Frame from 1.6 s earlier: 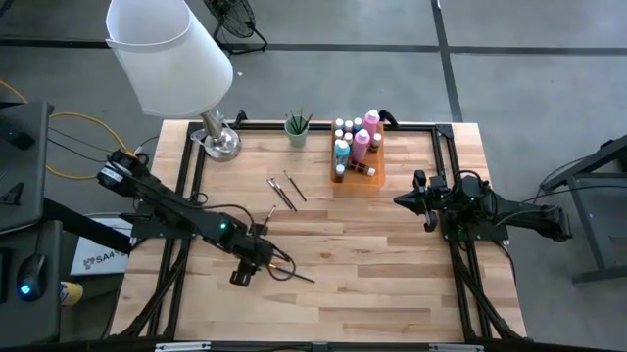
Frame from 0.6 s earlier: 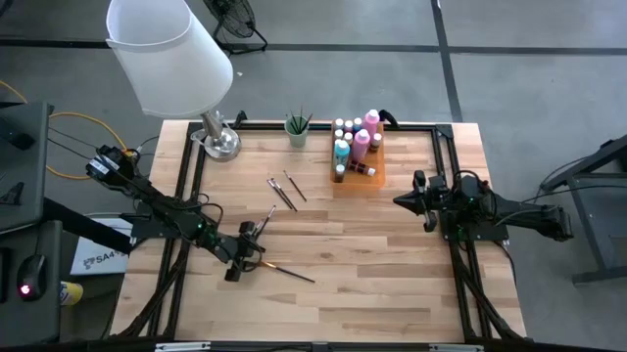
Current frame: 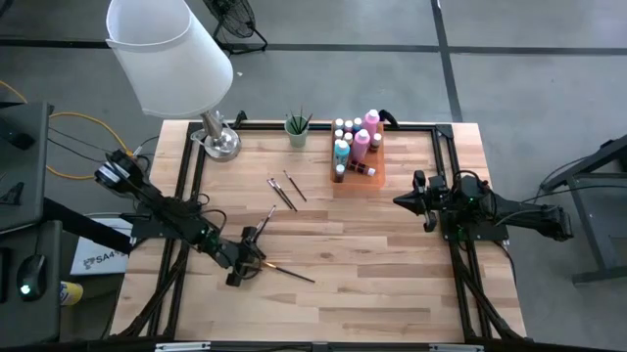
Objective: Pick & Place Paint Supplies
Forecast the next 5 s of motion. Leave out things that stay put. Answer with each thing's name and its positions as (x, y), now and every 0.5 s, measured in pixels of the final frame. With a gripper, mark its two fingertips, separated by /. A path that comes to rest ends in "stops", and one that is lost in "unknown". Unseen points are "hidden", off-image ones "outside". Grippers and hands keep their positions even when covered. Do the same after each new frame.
black paintbrush with gold ferrule: (287, 272) (287, 272) (287, 272) (287, 270) (287, 269) (287, 269) (288, 268) (284, 264) (288, 237) (292, 189) (305, 156)
robot's left gripper: (266, 258)/(262, 271) (266, 261)/(264, 269) (264, 265)/(262, 270) (263, 267)/(262, 270) (259, 263)/(256, 275) (258, 260)/(256, 269) (257, 263)/(257, 263) (261, 261)/(261, 261) (266, 237)/(266, 237) (266, 188)/(266, 188) (268, 131)/(268, 131)

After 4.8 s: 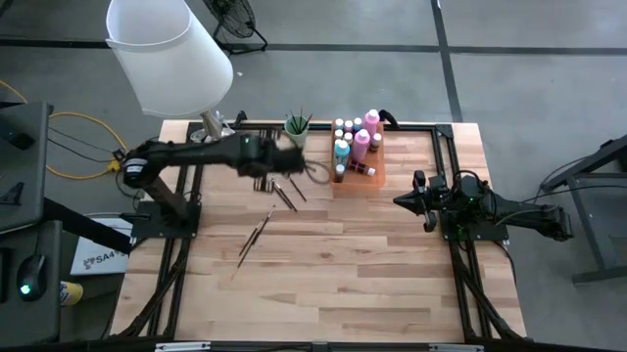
black paintbrush with gold ferrule: (303, 159) (308, 150) (313, 141) (311, 137) (292, 131) stops
robot's left gripper: (272, 156)/(272, 156) (270, 112)/(270, 112) (275, 113)/(275, 113) (279, 110)/(276, 117) (269, 130)/(274, 138) (250, 170)/(256, 176) (252, 210)/(258, 216) (256, 211)/(261, 216) (259, 214)/(264, 219) (260, 215)/(265, 221) (260, 221)/(262, 223)

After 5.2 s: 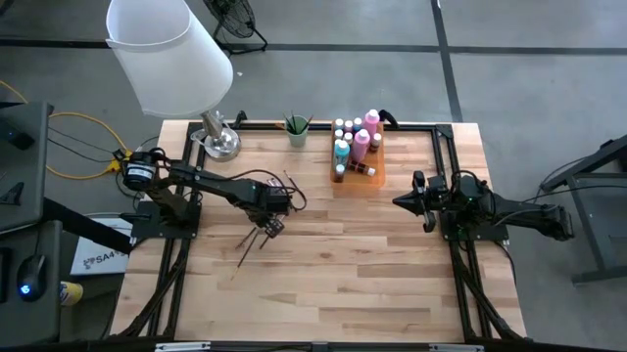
short dark paintbrush: (252, 232) (257, 202) (262, 173) (270, 146) (290, 125) (295, 123) stops
robot's left gripper: (260, 222)/(260, 222) (268, 215)/(268, 215) (294, 175)/(294, 175) (296, 130)/(296, 130) (302, 106)/(302, 106) (299, 106)/(300, 107) (296, 105)/(302, 111) (278, 162)/(284, 168) (279, 194)/(285, 200) (281, 204)/(287, 209) (278, 207)/(285, 212)

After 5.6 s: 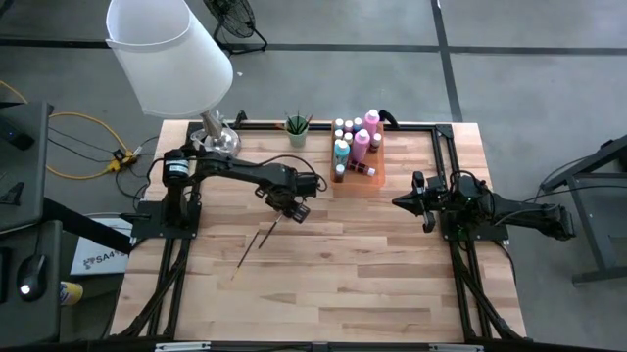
dark paintbrush with silver ferrule: (271, 230) (271, 230) (270, 230) (275, 163) (282, 149) (288, 135) (295, 121) stops
robot's left gripper: (280, 209)/(286, 213) (282, 212)/(283, 213) (285, 210)/(285, 210) (291, 157)/(291, 157) (300, 118)/(300, 118) (298, 103)/(298, 103) (301, 106)/(301, 106) (300, 110)/(304, 116) (271, 163)/(275, 167) (248, 215)/(254, 219) (225, 246)/(231, 250)

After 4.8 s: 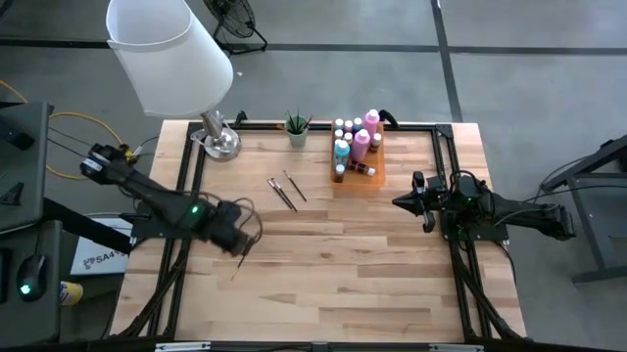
thin paintbrush with gold tip: (246, 254) (246, 254) (246, 254) (246, 254) (246, 254) (246, 254) (246, 254) (249, 255) (260, 231) (278, 192) (292, 162)
robot's left gripper: (233, 234)/(240, 237) (221, 256)/(227, 261) (225, 268)/(230, 273) (227, 276)/(233, 280) (230, 278)/(236, 283) (230, 275)/(235, 280) (232, 276)/(232, 276) (232, 277)/(232, 277) (243, 258)/(243, 258) (272, 207)/(272, 207) (299, 171)/(299, 171)

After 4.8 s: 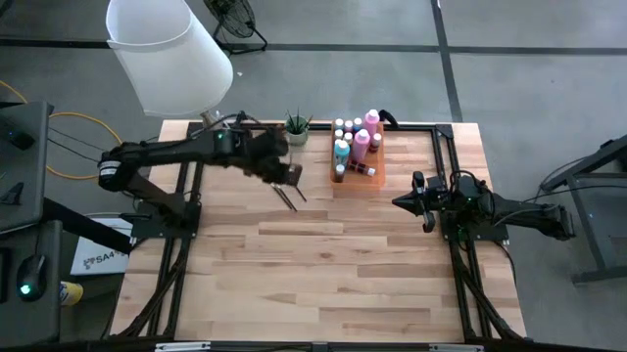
thin paintbrush with gold tip: (289, 168) (296, 152) (303, 136) (311, 120) (313, 137) (306, 132) (299, 127) stops
robot's left gripper: (288, 180)/(288, 180) (309, 166)/(309, 166) (312, 149)/(312, 149) (313, 135)/(313, 135) (326, 144)/(326, 144) (322, 127)/(322, 127) (309, 118)/(309, 118) (303, 121)/(303, 121) (308, 128)/(308, 128) (306, 130)/(306, 128) (303, 126)/(304, 121)

